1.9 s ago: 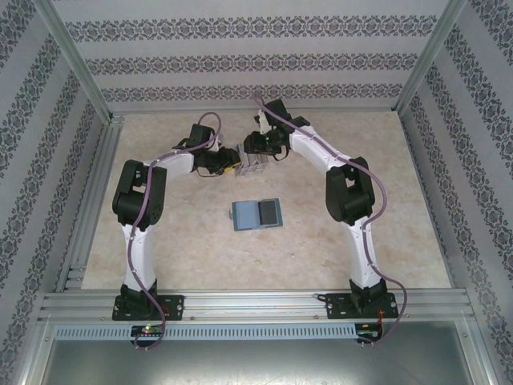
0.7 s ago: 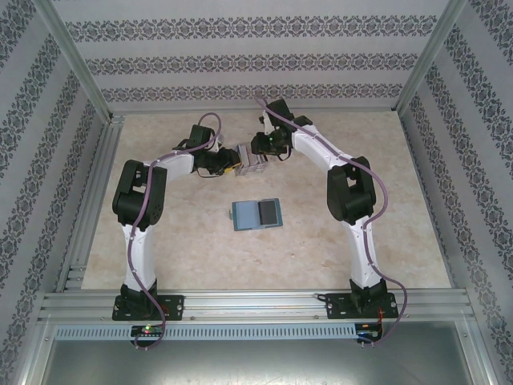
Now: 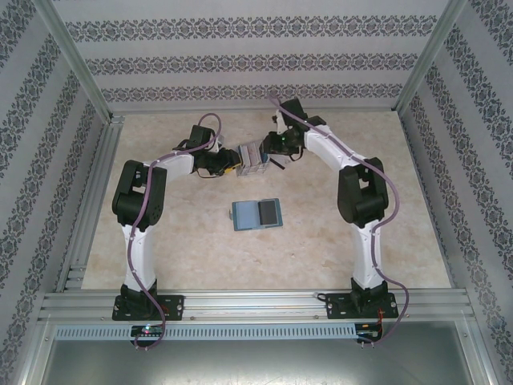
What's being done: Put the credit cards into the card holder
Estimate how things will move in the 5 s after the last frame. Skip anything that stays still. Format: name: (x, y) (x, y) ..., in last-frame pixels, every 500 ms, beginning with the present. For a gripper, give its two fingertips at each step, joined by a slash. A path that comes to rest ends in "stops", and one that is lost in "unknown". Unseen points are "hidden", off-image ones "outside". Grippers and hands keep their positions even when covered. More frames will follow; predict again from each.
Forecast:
clear tray of cards: (252, 157) (252, 158) (252, 158) (252, 159) (257, 160) (260, 161) (260, 161) (261, 160) stops
blue credit card: (264, 153) (263, 153) (263, 154) (262, 154) (268, 152) (271, 152) (271, 151) (272, 150) (273, 149) stops
robot's right gripper: (267, 150)/(275, 151) (268, 145)/(277, 146) (260, 153)/(270, 154) (260, 152)/(270, 152) (275, 150)/(285, 151) (270, 148)/(281, 147) (272, 152)/(282, 151) (275, 151)/(285, 150) (278, 149)/(285, 148) (279, 148)/(283, 148) (281, 144)/(282, 144)

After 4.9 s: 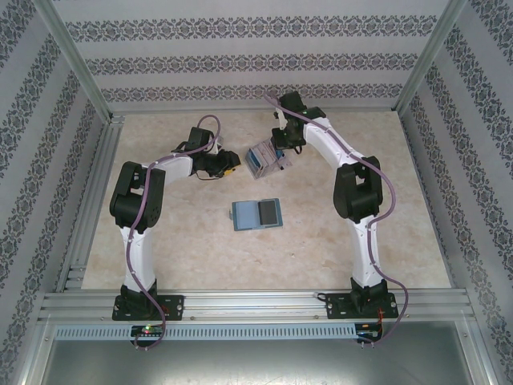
blue credit card: (277, 148) (277, 145) (270, 175) (263, 204) (261, 211) (260, 212) (256, 211) (250, 210) (250, 209) stops
robot's left gripper: (235, 169)/(241, 164) (236, 170)/(242, 165) (228, 175)/(234, 172) (224, 217)/(231, 214) (230, 225)/(237, 223) (231, 226)/(237, 224) (231, 226)/(236, 224) (232, 226)/(236, 224) (233, 226)/(237, 224) (232, 216)/(234, 215) (234, 221)/(235, 220)
robot's right gripper: (281, 145)/(282, 145) (281, 144)/(281, 144) (279, 156)/(279, 156) (269, 209)/(269, 209) (269, 212)/(269, 212) (266, 213)/(266, 214) (265, 210)/(265, 210) (256, 211)/(257, 211) (254, 210)/(264, 211) (258, 205)/(261, 205) (251, 208)/(253, 208)

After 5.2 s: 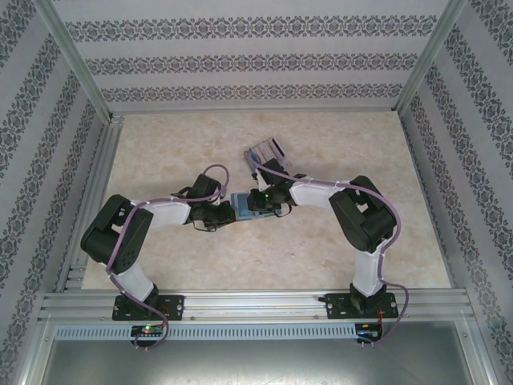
robot's left gripper: (234, 221)/(236, 220) (231, 215)/(238, 213) (221, 207)/(231, 204) (223, 207)/(233, 204) (231, 208)/(239, 205) (236, 204)/(237, 204) (234, 196)/(248, 195) (240, 208)/(243, 208) (235, 199)/(248, 201) (239, 204)/(254, 209) (240, 204)/(240, 204)
robot's right gripper: (249, 207)/(252, 207) (253, 204)/(256, 204) (259, 209)/(263, 209) (243, 205)/(253, 204) (246, 207)/(257, 205) (250, 207)/(262, 205) (263, 198)/(275, 198) (267, 198)/(279, 198) (261, 203)/(273, 202) (275, 195)/(287, 197) (260, 201)/(272, 201)

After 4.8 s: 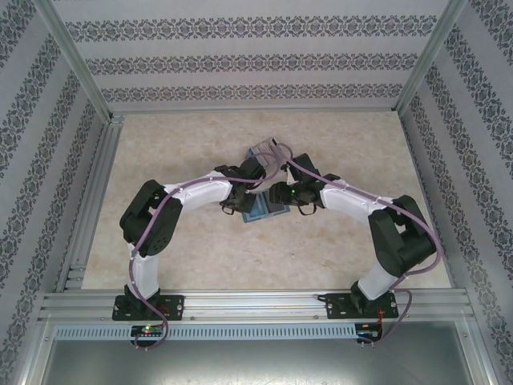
blue credit card: (256, 206) (253, 206) (252, 206) (252, 206) (254, 203) (256, 202) (259, 201) (262, 201) (265, 203) stops
robot's left gripper: (240, 206)/(241, 206) (235, 200)/(235, 200) (237, 202)/(238, 202) (237, 200)/(238, 200) (235, 199)/(236, 199) (233, 200)/(233, 200) (232, 200)/(232, 199) (232, 199)/(232, 199) (231, 199)/(231, 199) (231, 200)/(231, 200) (225, 204)/(232, 203)
robot's right gripper: (272, 197)/(284, 198) (251, 208)/(265, 205) (245, 208)/(260, 206) (245, 210)/(260, 207) (249, 207)/(261, 207) (251, 204)/(263, 206) (254, 203)/(266, 205) (261, 203)/(275, 204) (257, 200)/(272, 197) (252, 201)/(268, 197) (242, 196)/(256, 195)

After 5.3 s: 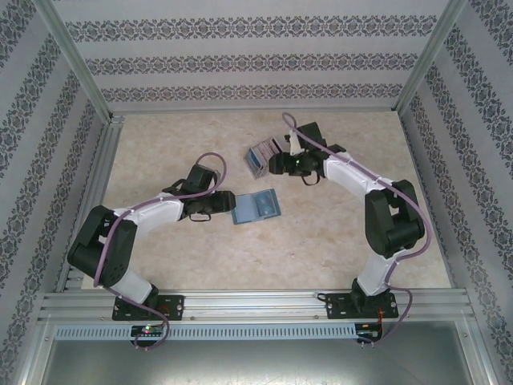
robot's left gripper: (219, 205)/(233, 203) (210, 197)/(227, 194) stops
robot's right gripper: (271, 168)/(286, 169) (274, 145)/(290, 145) (280, 150)/(295, 148) (281, 150)/(294, 148) (284, 148)/(290, 147) (278, 149)/(289, 146) (277, 150)/(288, 147) (280, 150)/(290, 148) (278, 150)/(290, 148) (268, 147)/(279, 144) (267, 153)/(278, 149)

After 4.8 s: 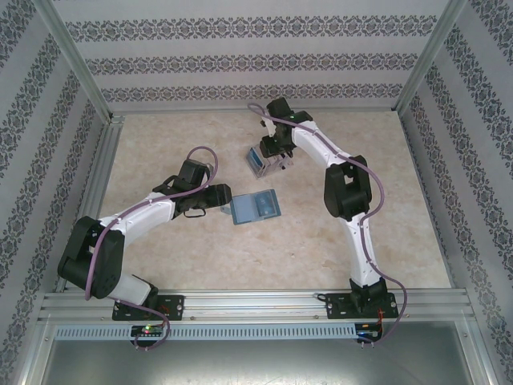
white card with black stripe: (284, 161) (285, 161) (287, 160) (289, 158) stops
robot's right gripper: (268, 153)/(278, 149) (263, 156)/(275, 151) (268, 155)/(278, 150) (274, 152)/(281, 149) (276, 150)/(280, 148) (278, 150)/(283, 148) (276, 150)/(283, 148) (269, 151)/(278, 149) (271, 151)/(282, 149) (269, 153)/(280, 150) (266, 153)/(276, 151)

